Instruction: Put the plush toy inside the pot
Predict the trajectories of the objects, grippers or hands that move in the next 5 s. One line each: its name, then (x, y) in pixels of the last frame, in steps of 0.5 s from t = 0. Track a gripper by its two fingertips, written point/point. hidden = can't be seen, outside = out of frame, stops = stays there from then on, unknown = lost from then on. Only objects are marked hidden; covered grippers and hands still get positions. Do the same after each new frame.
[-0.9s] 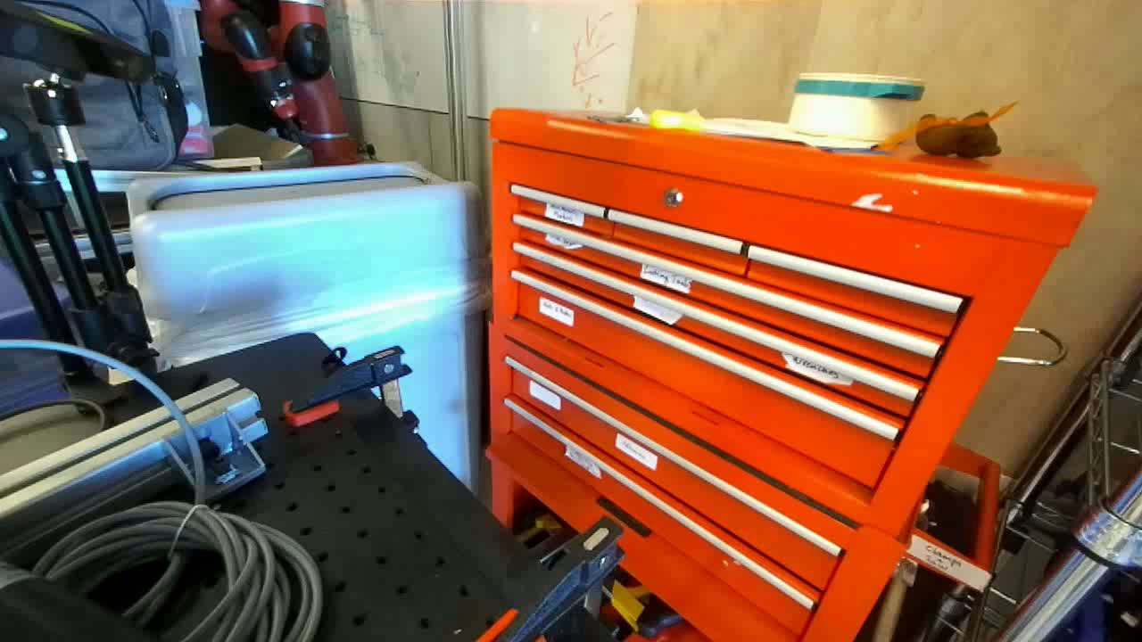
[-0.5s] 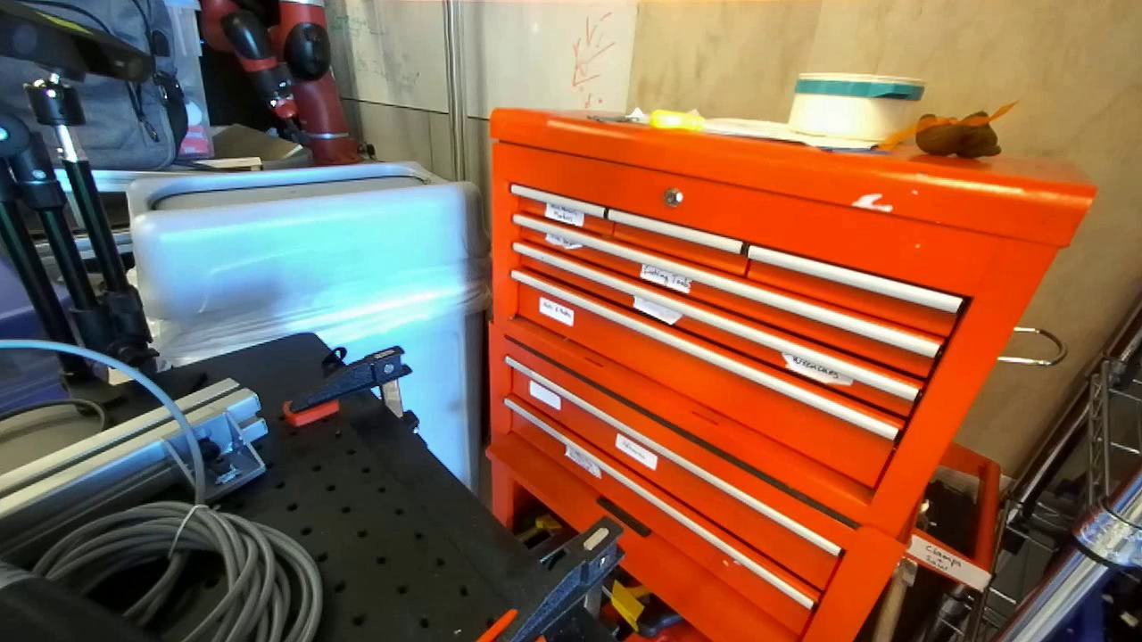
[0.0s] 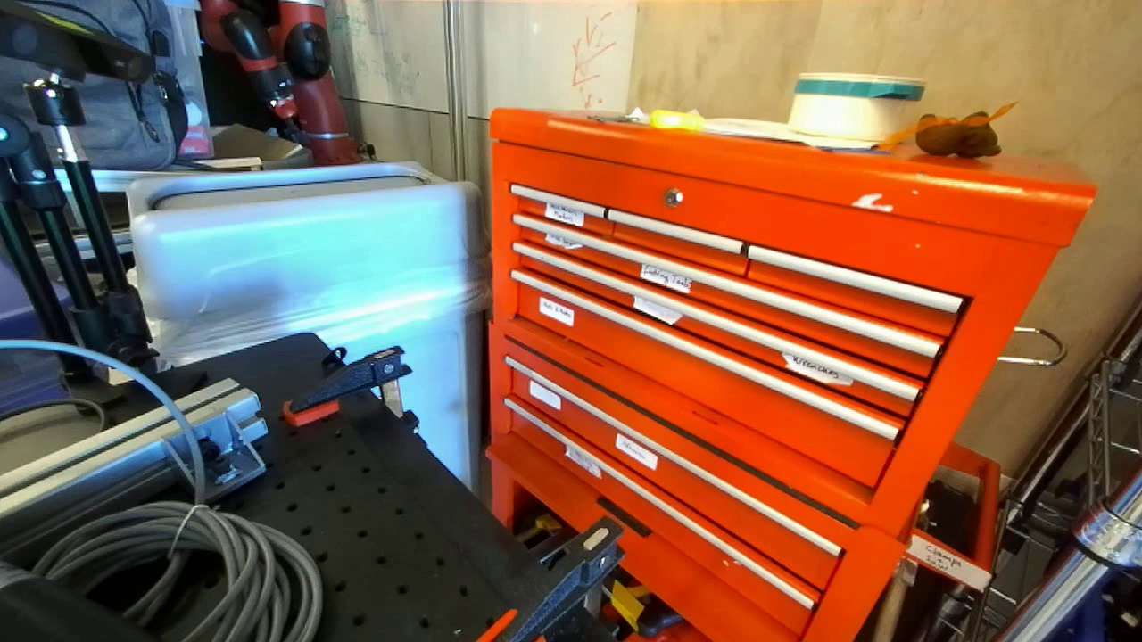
brown plush toy: (956, 136) (956, 136) (956, 136) (956, 136) (956, 136) (956, 136) (956, 136) (956, 136) (957, 136) (967, 118) (977, 49)
black robot gripper: outside outside outside outside (1008, 13)/(1057, 7) (989, 56)/(1033, 34) (971, 100)/(1010, 61) (954, 112)/(988, 73) (958, 156)/(983, 122) (970, 135)/(983, 115) (985, 62)/(995, 46)

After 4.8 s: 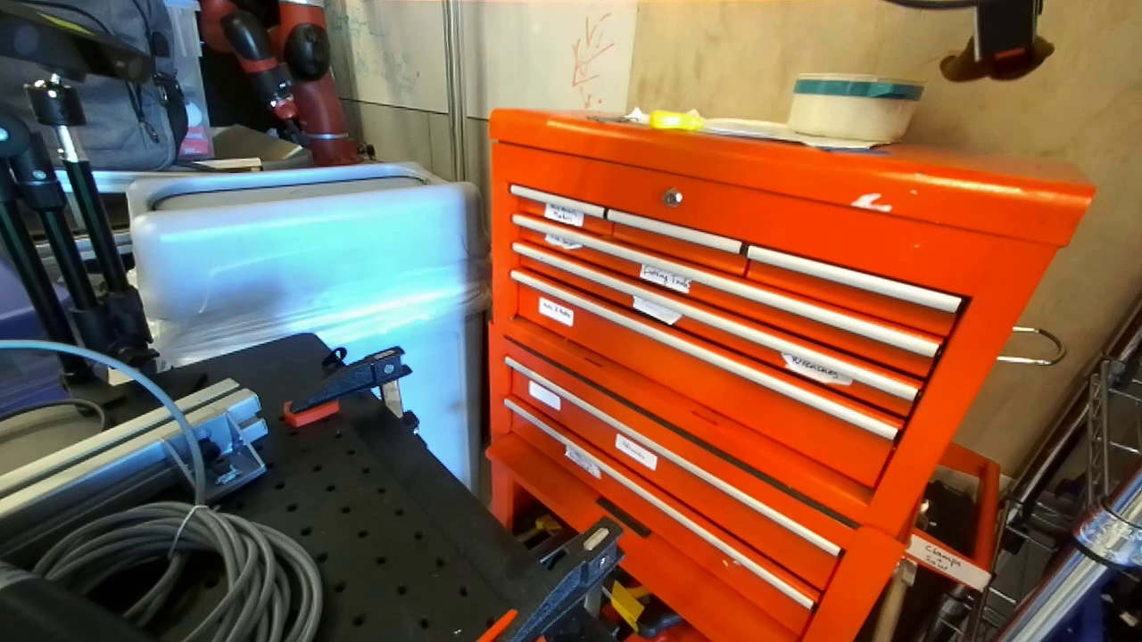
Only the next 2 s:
brown plush toy: (994, 59) (952, 33) (909, 18) (872, 68) (871, 91)
black robot gripper: (1005, 73)/(1014, 55) (955, 46)/(967, 31) (905, 30)/(920, 18) (864, 71)/(887, 60) (864, 64)/(901, 50)

